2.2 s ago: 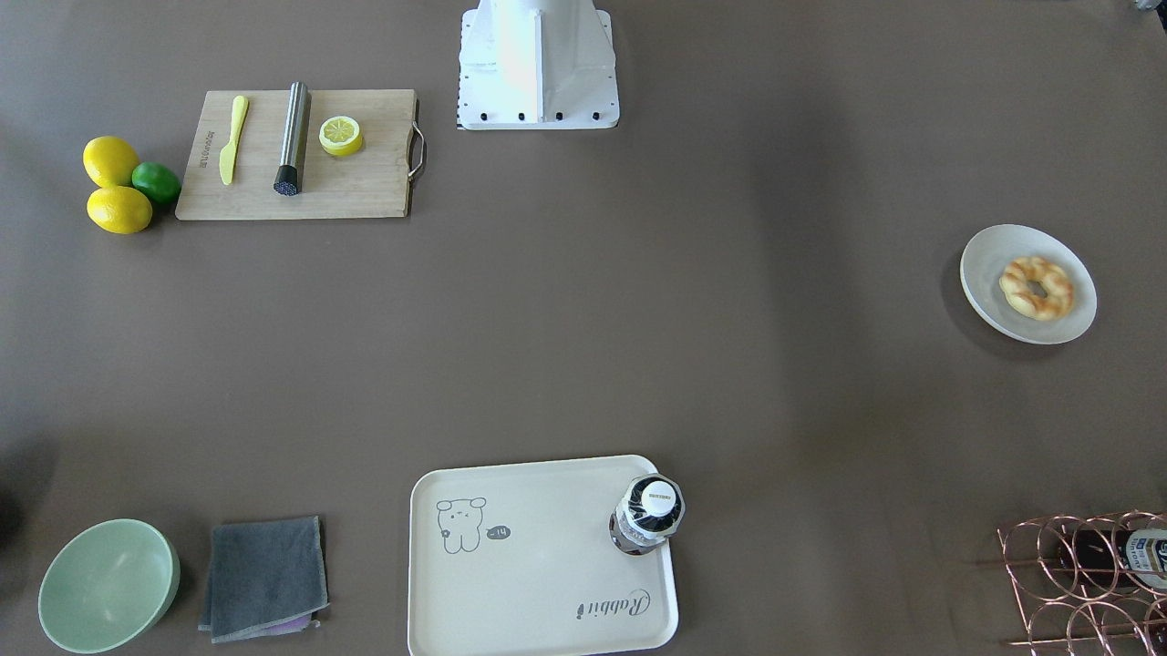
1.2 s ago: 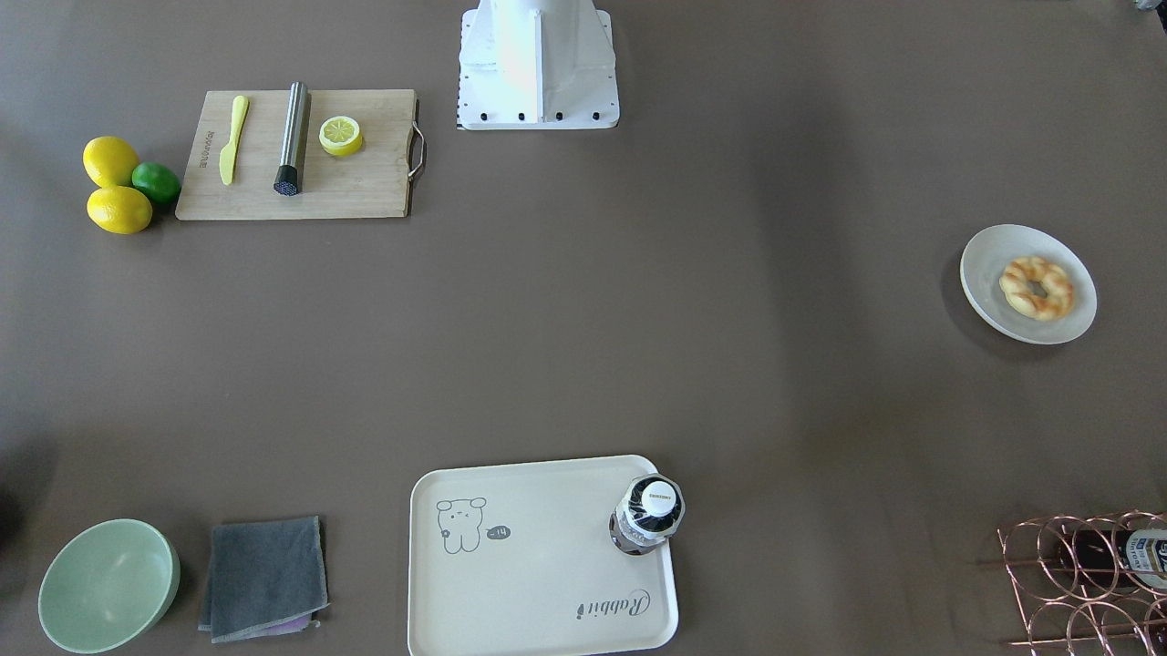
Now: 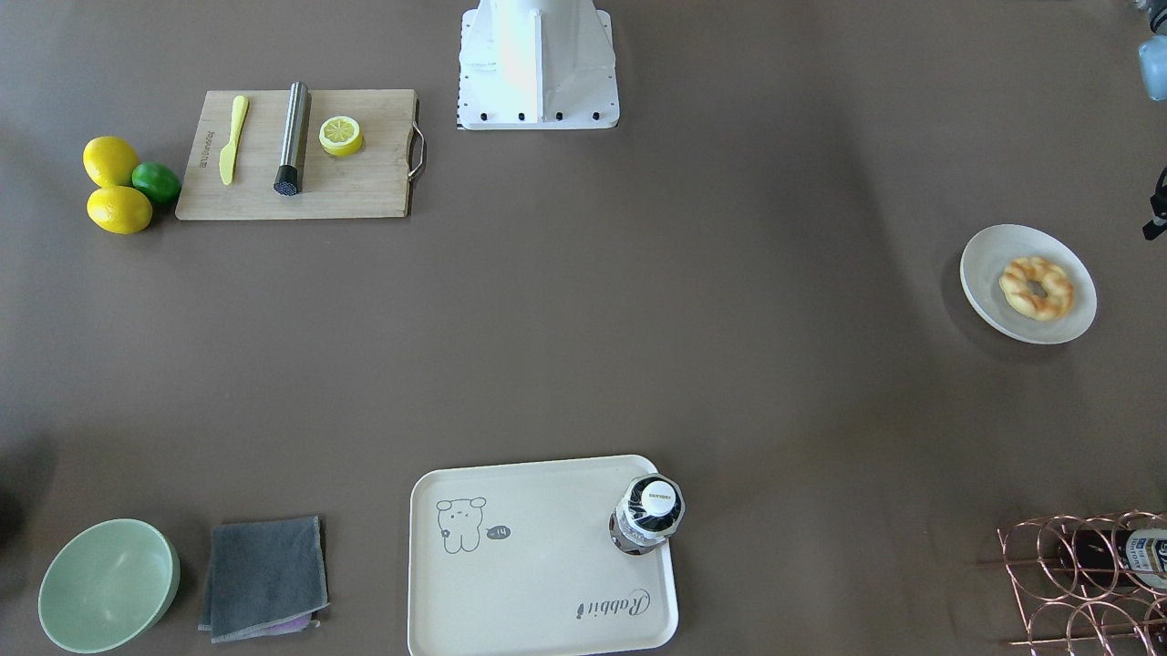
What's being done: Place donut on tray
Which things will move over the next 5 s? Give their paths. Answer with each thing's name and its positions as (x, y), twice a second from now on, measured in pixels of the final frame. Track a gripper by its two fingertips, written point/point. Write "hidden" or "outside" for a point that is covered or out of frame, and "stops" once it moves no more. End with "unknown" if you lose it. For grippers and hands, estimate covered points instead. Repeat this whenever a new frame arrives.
white round plate: (1028, 284) (1028, 284) (1028, 284) (1028, 284) (1030, 283) (1000, 286) (922, 286) (771, 278) (620, 271) (550, 264) (538, 257)
golden twisted donut: (1036, 288) (1036, 288) (1036, 288) (1037, 288) (1039, 287) (1011, 289) (935, 289) (791, 281) (647, 273) (579, 266) (568, 260)
robot's left gripper: outside/(1151, 235) outside/(1114, 268) (1141, 284)/(1086, 274) (1112, 288)/(1077, 283) (1103, 289)/(1081, 286) (1070, 290)/(1067, 289) (1005, 284)/(1003, 283) (857, 279)/(855, 279) (687, 258)/(685, 258) (615, 238)/(612, 239) (604, 233)/(601, 234)
robot's right gripper: outside outside outside outside outside outside outside (48, 267)/outside (259, 265)/(192, 273) (415, 235)/(350, 243) (475, 220)/(410, 223)

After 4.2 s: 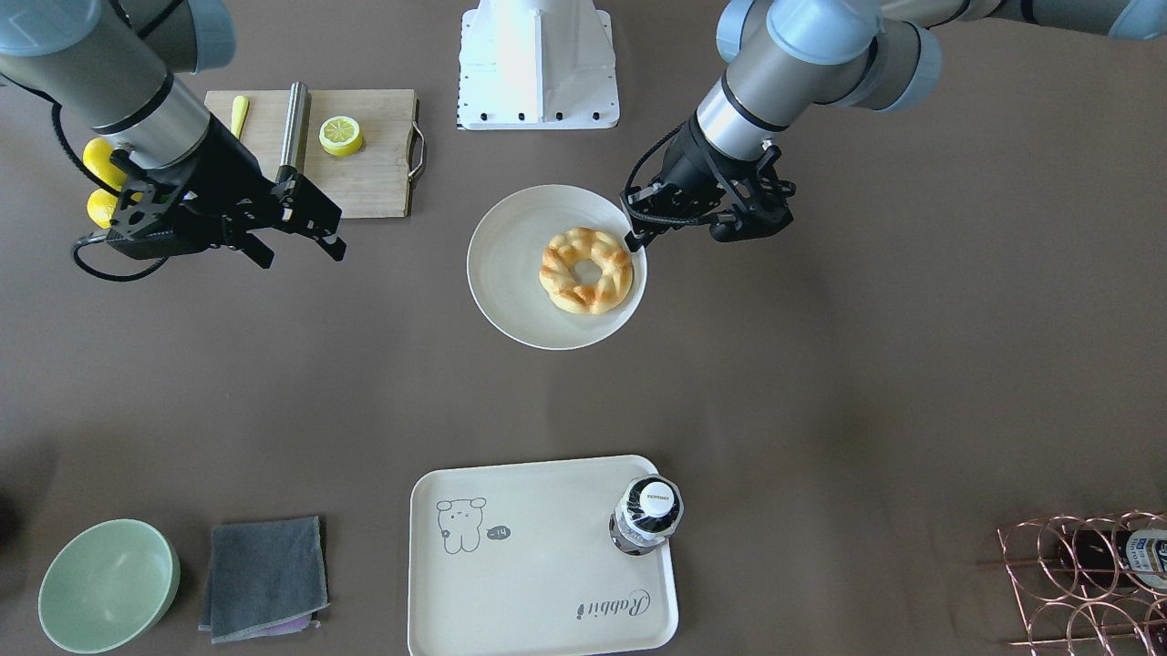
white round plate: (556, 268) (545, 261) (533, 254) (522, 248) (532, 238) (525, 267) (508, 317) (496, 413) (487, 526) (484, 550) (491, 558)
golden twisted donut: (585, 270) (574, 264) (563, 257) (553, 251) (563, 243) (556, 275) (539, 329) (524, 430) (511, 547) (506, 572) (511, 582)
robot's left gripper: (638, 246)/(635, 246) (610, 237)/(608, 237) (600, 229)/(598, 229) (600, 226)/(598, 226) (607, 225)/(594, 227) (659, 218)/(605, 227) (701, 225)/(647, 236) (765, 230)/(711, 239) (893, 236)/(834, 236) (1042, 247)/(973, 233) (1114, 242)/(1041, 226)
robot's right gripper: (337, 255)/(271, 262) (450, 226)/(384, 232) (480, 220)/(434, 220) (472, 213)/(462, 213) (476, 205)/(468, 205) (477, 205)/(472, 205) (466, 259)/(462, 257) (467, 361)/(465, 358) (476, 461)/(474, 457) (471, 480)/(469, 476) (492, 488)/(492, 484)

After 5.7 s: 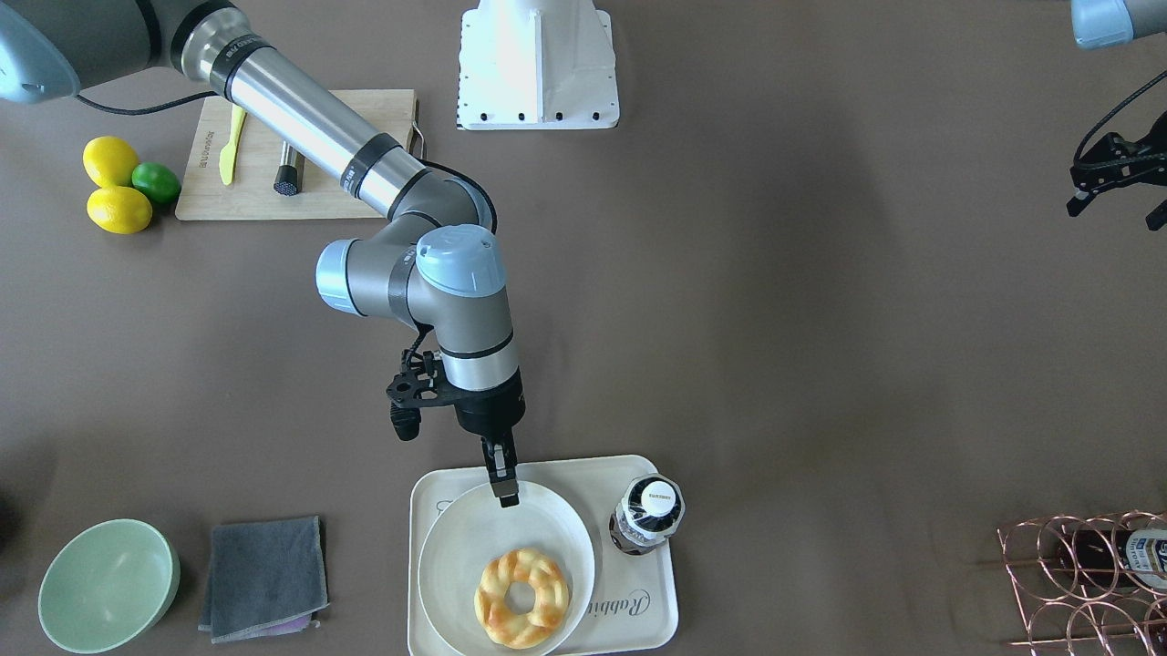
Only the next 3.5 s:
robot's left gripper: (1148, 226)/(1074, 212) (1150, 222)/(1077, 208) (1161, 220)/(1088, 207) outside/(1115, 198) outside/(1139, 186) outside/(1140, 187) outside/(1146, 187) outside/(1153, 188)
robot's right gripper: (511, 504)/(509, 489) (514, 501)/(486, 459) (420, 429)/(365, 400) (199, 348)/(127, 346) outside outside outside outside

